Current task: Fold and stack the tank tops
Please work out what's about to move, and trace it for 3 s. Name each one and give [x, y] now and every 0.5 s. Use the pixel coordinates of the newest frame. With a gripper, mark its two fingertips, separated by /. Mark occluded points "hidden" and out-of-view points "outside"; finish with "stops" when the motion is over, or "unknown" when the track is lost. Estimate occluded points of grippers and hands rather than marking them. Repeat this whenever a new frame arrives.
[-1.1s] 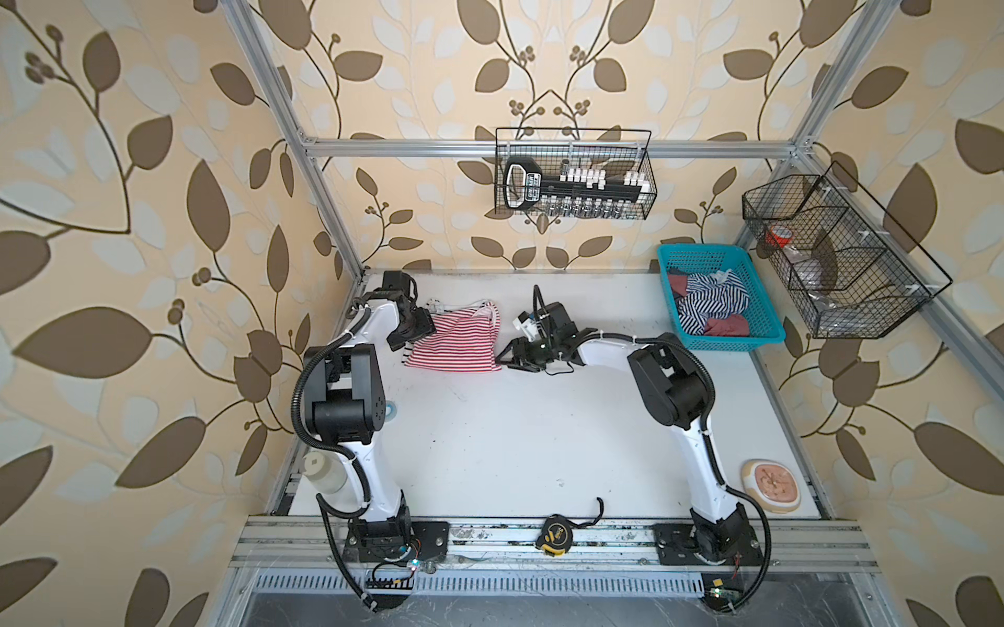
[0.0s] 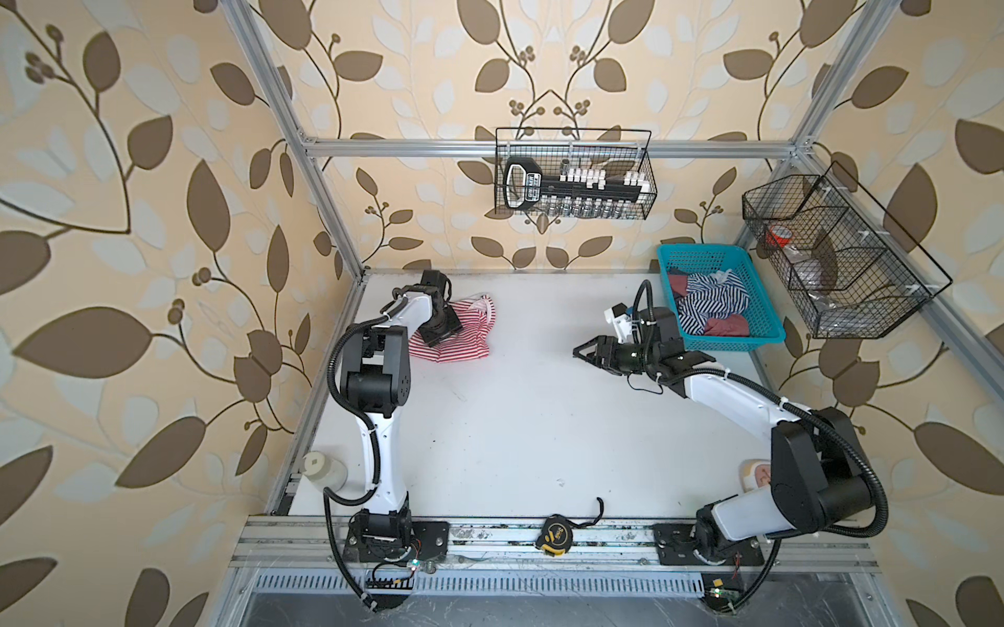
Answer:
red and white striped tank top: [449, 328] [437, 322] [425, 317] stops
robot's left gripper: [438, 339]/[455, 330] [413, 326]/[430, 317] [408, 323]/[430, 313] [380, 316]/[418, 304] [388, 368]/[425, 360] stops
robot's right gripper: [574, 352]/[586, 357] [594, 356]/[606, 361] [608, 349]/[627, 357] [677, 348]/[711, 360] [672, 363]/[709, 371] [658, 365]/[697, 368] [653, 365]/[692, 365]

